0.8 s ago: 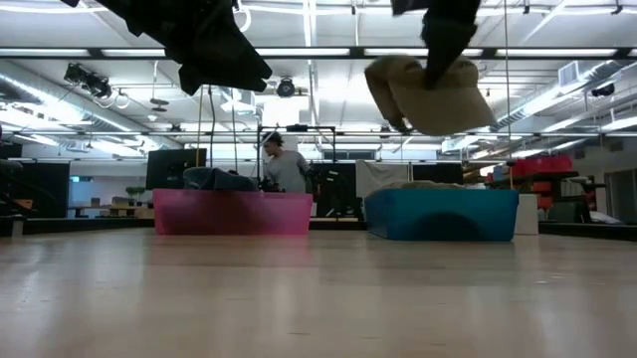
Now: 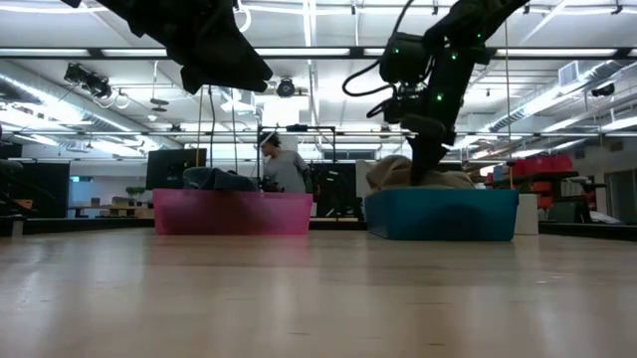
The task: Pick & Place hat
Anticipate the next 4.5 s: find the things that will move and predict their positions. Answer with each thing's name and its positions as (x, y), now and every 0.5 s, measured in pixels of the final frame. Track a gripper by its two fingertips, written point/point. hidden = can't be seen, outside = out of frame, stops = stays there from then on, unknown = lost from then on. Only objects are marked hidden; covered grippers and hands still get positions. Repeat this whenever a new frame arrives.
robot's left gripper: (266, 87)/(270, 76) (266, 87)/(271, 75) outside (187, 40)/(184, 26) (164, 44)/(160, 31) (165, 77)/(160, 66) (157, 57)/(146, 46) (156, 74)/(145, 63) (156, 79)/(145, 69) (156, 79)/(145, 68)
robot's right gripper: (414, 183)/(415, 183) (420, 175)/(423, 175) (422, 56)/(426, 67) (458, 16)/(453, 37) (498, 47)/(488, 67) (511, 79)/(498, 97) (515, 85)/(503, 98) (514, 76)/(501, 88) stops

